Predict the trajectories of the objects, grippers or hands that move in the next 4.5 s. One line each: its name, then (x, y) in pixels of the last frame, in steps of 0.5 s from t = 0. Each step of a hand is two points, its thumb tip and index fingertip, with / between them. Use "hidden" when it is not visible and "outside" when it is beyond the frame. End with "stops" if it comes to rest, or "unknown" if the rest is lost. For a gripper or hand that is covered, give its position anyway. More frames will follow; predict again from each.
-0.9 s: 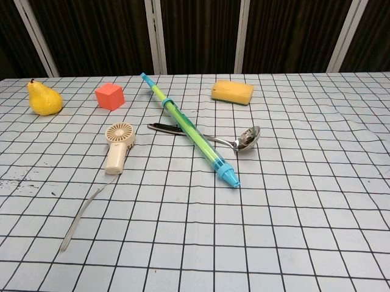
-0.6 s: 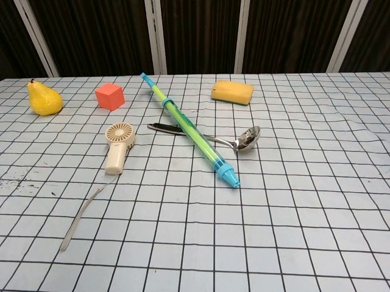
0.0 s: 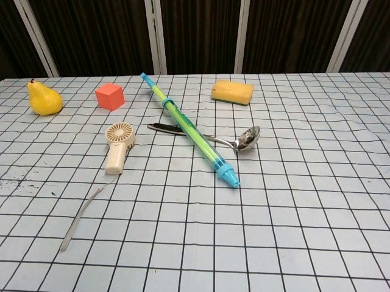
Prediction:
robot hand with orange fingertips: outside (35, 150)/(63, 113) (82, 161)/(105, 131) (91, 165)/(114, 135) (94, 168)/(116, 140) (94, 169)/(116, 141) (95, 171)/(116, 143) (95, 157)/(114, 122) (64, 150)/(85, 95) (18, 153)/(44, 74)

